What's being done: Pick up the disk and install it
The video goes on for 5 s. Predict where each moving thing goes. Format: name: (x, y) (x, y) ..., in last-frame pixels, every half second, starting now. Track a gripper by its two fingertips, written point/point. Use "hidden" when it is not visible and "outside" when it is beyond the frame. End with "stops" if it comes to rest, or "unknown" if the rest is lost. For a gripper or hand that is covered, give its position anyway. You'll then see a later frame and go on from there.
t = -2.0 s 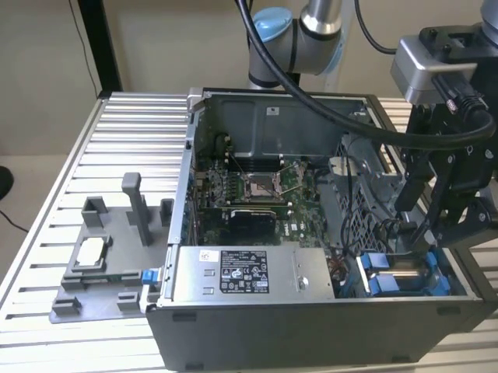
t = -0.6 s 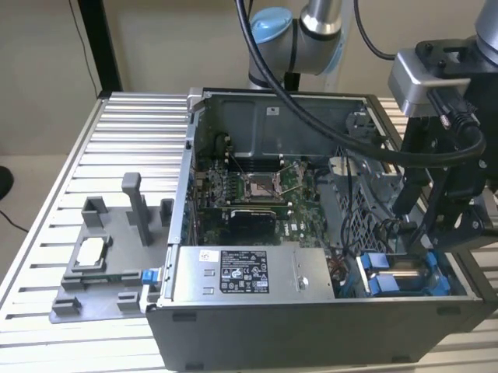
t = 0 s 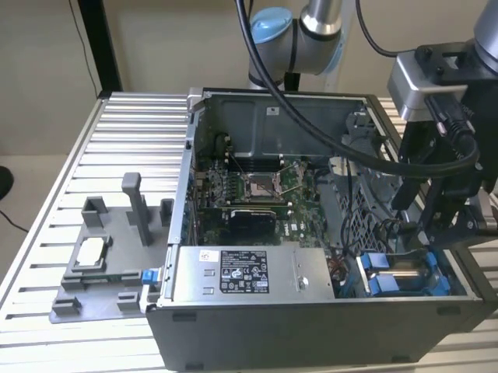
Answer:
black two-finger gripper: (393, 214)/(414, 242) (392, 214)/(411, 242) (392, 214)/(408, 241) (393, 213)/(406, 239) (393, 215)/(404, 242) stops

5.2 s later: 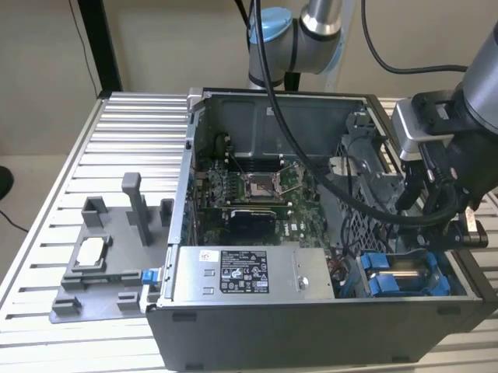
black two-finger gripper: (393, 220)/(402, 244) (395, 226)/(401, 241) (396, 229)/(400, 239) (396, 229)/(400, 239) (396, 230)/(400, 240) (397, 231)/(401, 241) stops

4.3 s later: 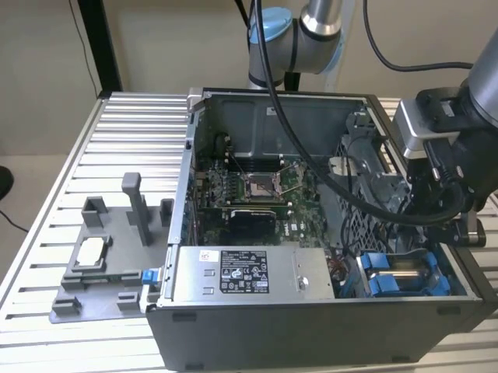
dark disk drive: (402, 242) (402, 242) (402, 242) (403, 242) (404, 244) (406, 247) (407, 250) (407, 251) (408, 254) (407, 256) (407, 258)
black two-finger gripper: (400, 232)/(402, 237) (400, 232)/(402, 237) (400, 232)/(403, 237) (401, 233)/(403, 238) (403, 236)/(405, 240) (404, 239)/(407, 243) (405, 242)/(408, 247) (406, 244)/(408, 248) (406, 247)/(408, 251) (406, 249)/(408, 254) (406, 251)/(408, 256)

